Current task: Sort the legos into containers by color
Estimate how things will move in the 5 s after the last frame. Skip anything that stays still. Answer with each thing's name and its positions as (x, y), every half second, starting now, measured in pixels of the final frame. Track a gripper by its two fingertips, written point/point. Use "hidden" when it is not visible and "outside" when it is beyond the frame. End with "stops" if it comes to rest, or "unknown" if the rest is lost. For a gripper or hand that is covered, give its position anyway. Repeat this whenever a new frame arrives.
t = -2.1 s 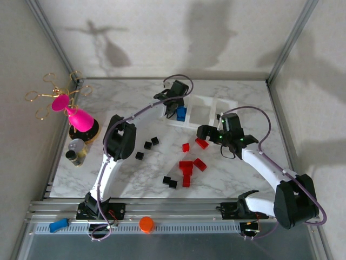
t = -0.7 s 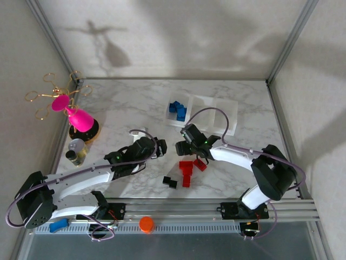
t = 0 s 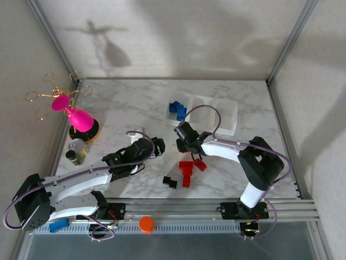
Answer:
red lego brick: hidden hidden (202, 142) (202, 142) (202, 142) (202, 142) hidden hidden (202, 142) (200, 137) (200, 118)
robot's left gripper: (142, 146)/(160, 141) (144, 144)/(162, 139) (153, 133)/(172, 128) (157, 130)/(175, 126) (157, 129)/(176, 125) (157, 128)/(175, 124) (154, 142)/(171, 137) (153, 144)/(170, 138) (153, 145)/(170, 139) (151, 145)/(169, 139) (153, 134)/(171, 128)
robot's right gripper: (181, 145)/(187, 143) (182, 137)/(187, 136) (196, 109)/(201, 109) (200, 105)/(205, 105) (197, 104)/(205, 104) (198, 100)/(208, 101) (196, 133)/(209, 133) (196, 145)/(210, 144) (196, 145)/(204, 144) (197, 142)/(201, 141) (197, 120)/(202, 120)

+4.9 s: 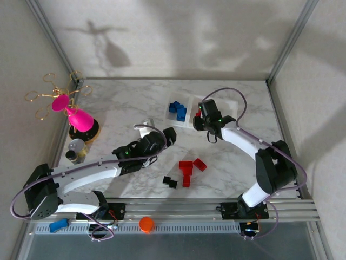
robot's left gripper: (153, 136)/(170, 130) (152, 132)/(170, 126) (152, 132)/(170, 126) (155, 135)/(173, 130) (159, 152)/(176, 147) (155, 154)/(172, 148) (154, 153)/(171, 148) (154, 153)/(171, 148) (152, 149)/(170, 144) (148, 138)/(166, 132) (149, 137)/(167, 131)
robot's right gripper: (197, 122)/(202, 122) (197, 116)/(202, 116) (195, 113)/(202, 113) (195, 122)/(205, 121) (196, 158)/(208, 157) (197, 167)/(209, 166) (199, 161)/(209, 160) (200, 160)/(205, 159) (200, 141)/(205, 141) (199, 119)/(204, 119) (196, 112)/(202, 112)

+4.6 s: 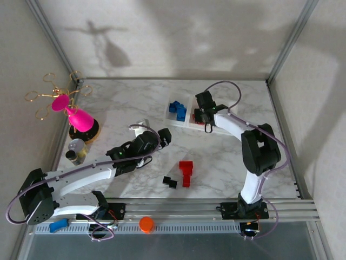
red lego brick: (186, 165) (186, 165) (186, 165) (186, 165) (186, 165) hidden hidden hidden hidden hidden (198, 109)
robot's left gripper: (148, 137)/(166, 131) (149, 136)/(167, 130) (150, 136)/(167, 130) (149, 142)/(166, 136) (141, 154)/(157, 147) (138, 156)/(154, 149) (137, 156)/(153, 149) (137, 156)/(154, 149) (138, 146)/(154, 139) (143, 137)/(160, 129) (146, 135)/(162, 128)
robot's right gripper: (199, 117)/(204, 117) (196, 112)/(202, 112) (195, 109)/(204, 109) (194, 120)/(204, 120) (187, 153)/(199, 152) (179, 164)/(195, 163) (178, 164)/(192, 163) (178, 161)/(190, 159) (185, 128)/(197, 128) (194, 109)/(205, 110) (194, 103)/(207, 104)

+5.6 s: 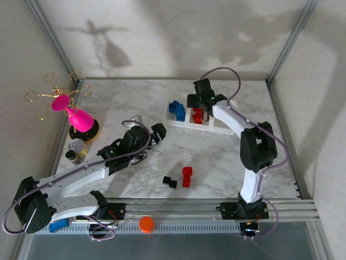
red lego brick: (187, 171) (187, 171) hidden hidden hidden hidden hidden hidden hidden hidden (198, 108)
robot's left gripper: (145, 134)/(161, 126) (146, 148)/(163, 142) (141, 158)/(157, 151) (139, 159)/(155, 152) (138, 158)/(154, 151) (142, 147)/(160, 141) (154, 135)/(171, 133) (153, 137)/(171, 137) (155, 137)/(171, 137) (157, 141)/(174, 141) (156, 157)/(174, 156)
robot's right gripper: (192, 101)/(207, 102) (189, 134)/(204, 133) (183, 167)/(199, 165) (182, 171)/(193, 170) (182, 168)/(190, 167) (187, 136)/(194, 136) (198, 109)/(205, 109) (198, 101)/(206, 102) (195, 101)/(207, 101) (193, 120)/(207, 121) (190, 162)/(205, 162)

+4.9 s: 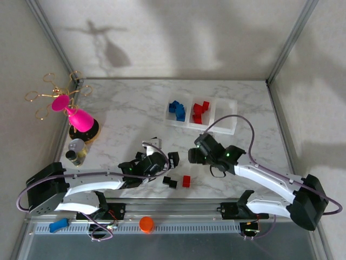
red lego brick: (187, 181) (187, 181) hidden hidden hidden hidden hidden (204, 114) stops
robot's left gripper: (157, 154)/(175, 153) (154, 159)/(172, 157) (148, 161)/(166, 159) (148, 161)/(165, 159) (149, 154)/(166, 151) (151, 140)/(167, 135) (152, 138)/(168, 133) (150, 136)/(166, 131) (140, 146)/(155, 140) (132, 154)/(148, 148) (129, 156)/(144, 149)
robot's right gripper: (192, 155)/(207, 155) (183, 179)/(199, 178) (182, 181)/(194, 180) (185, 180)/(191, 179) (189, 154)/(194, 154) (201, 114)/(206, 115) (199, 103)/(208, 104) (194, 101)/(205, 101) (182, 142)/(194, 140) (167, 179)/(179, 171) (161, 184)/(172, 173)

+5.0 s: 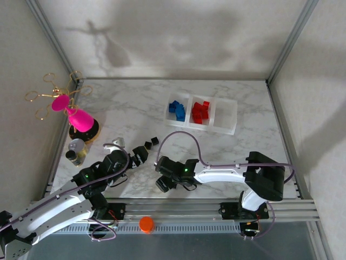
robot's left gripper: (128, 156)/(144, 149) (128, 156)/(144, 149) (128, 156)/(144, 149) (129, 156)/(144, 149) (136, 150)/(153, 144) (149, 140)/(166, 135) (151, 139)/(168, 134) (147, 137)/(164, 132) (138, 148)/(154, 142) (131, 155)/(146, 148) (130, 156)/(145, 148)
robot's right gripper: (161, 184)/(172, 174) (161, 183)/(169, 175) (163, 182)/(168, 176) (165, 171)/(170, 167) (190, 140)/(196, 139) (222, 115)/(227, 116) (221, 108)/(230, 110) (202, 116)/(215, 117) (179, 163)/(192, 158) (171, 193)/(182, 182) (169, 188)/(179, 179)

